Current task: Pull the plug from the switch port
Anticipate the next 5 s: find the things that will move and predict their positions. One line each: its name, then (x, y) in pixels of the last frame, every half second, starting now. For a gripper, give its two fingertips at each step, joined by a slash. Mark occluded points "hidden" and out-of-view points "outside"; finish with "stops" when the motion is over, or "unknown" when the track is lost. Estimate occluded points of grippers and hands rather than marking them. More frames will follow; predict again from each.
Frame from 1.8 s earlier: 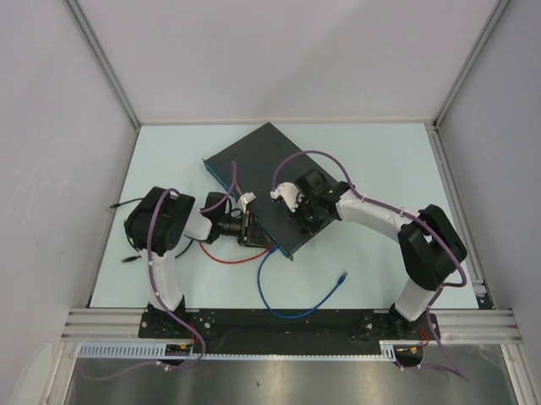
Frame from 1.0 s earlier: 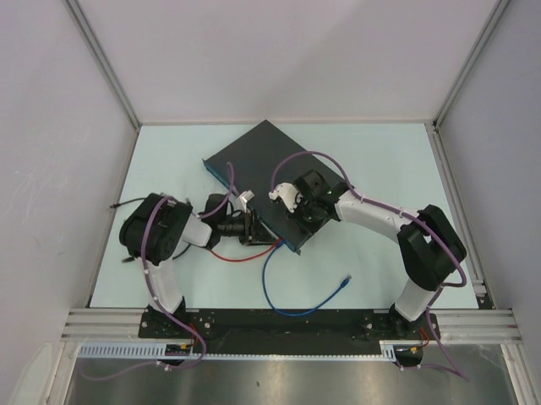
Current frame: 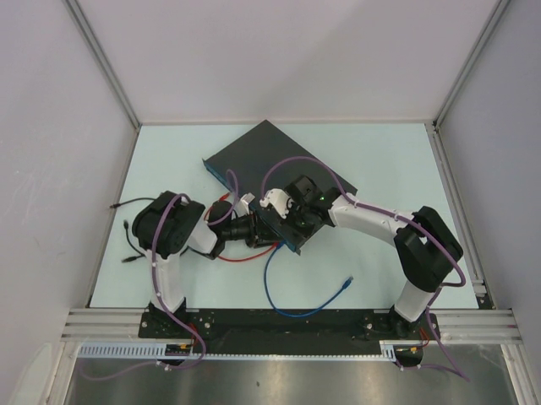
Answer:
red ethernet cable: (227, 240) (227, 240) (227, 240) (227, 240) (227, 240) (228, 240) (225, 241) (217, 234) (200, 210) (153, 212) (158, 230)
robot's left gripper: (281, 241)/(282, 239) (275, 237)/(277, 234) (279, 238)/(281, 236) (279, 238)/(281, 236) (277, 242)/(280, 239) (281, 239)/(283, 237) (278, 241)/(278, 241) (267, 240)/(267, 240) (250, 202)/(250, 202) (199, 195)/(199, 195) (201, 216)/(201, 216)

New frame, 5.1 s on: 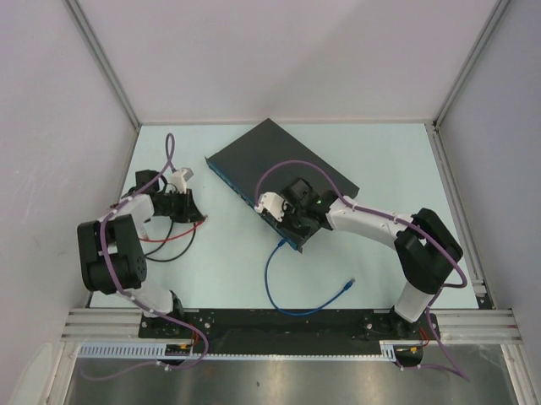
red ethernet cable: (159, 232) (159, 243) stops
robot's left gripper: (203, 218)/(203, 218) (206, 211)/(211, 211) (253, 227)/(258, 228) (268, 239)/(274, 238) (277, 242)/(282, 241) (284, 241)/(287, 240) (285, 242)/(287, 241) (285, 241)/(288, 240) (286, 241)/(288, 240) (287, 240)/(287, 240) (283, 241)/(283, 241)
robot's right gripper: (292, 232)/(292, 232) (298, 226)/(298, 226) (313, 198)/(313, 198) (317, 212)/(317, 212) (316, 212)/(316, 212) (315, 212)/(315, 212) (314, 212)/(314, 212) (314, 212)/(314, 212) (312, 212)/(312, 212) stops

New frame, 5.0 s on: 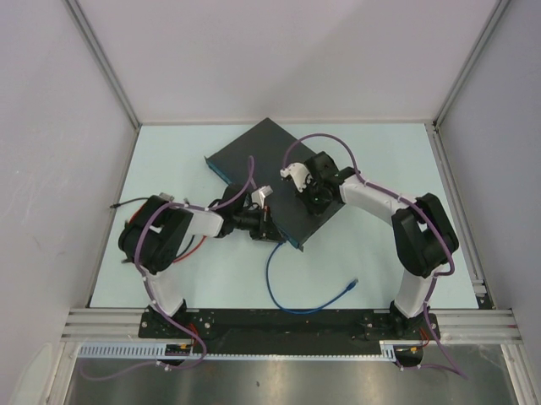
blue ethernet cable: (302, 289) (300, 289) (300, 290) (291, 290) (246, 258) (181, 260) (156, 254) stops
robot's left gripper: (284, 240)/(284, 240) (280, 246)/(283, 245) (283, 246)/(285, 246) (270, 251)/(270, 251) (233, 212)/(233, 212) (168, 216)/(168, 216) (140, 199)/(140, 199) (141, 173)/(166, 187) (171, 135)/(198, 151) (190, 114)/(216, 126) unknown
robot's right gripper: (310, 212)/(310, 212) (309, 213)/(309, 213) (309, 213)/(309, 213) (307, 214)/(307, 214) (312, 213)/(312, 213) (314, 209)/(314, 209) (312, 209)/(312, 209) (312, 209)/(312, 209) (312, 175)/(330, 163) (332, 128)/(360, 123) unknown

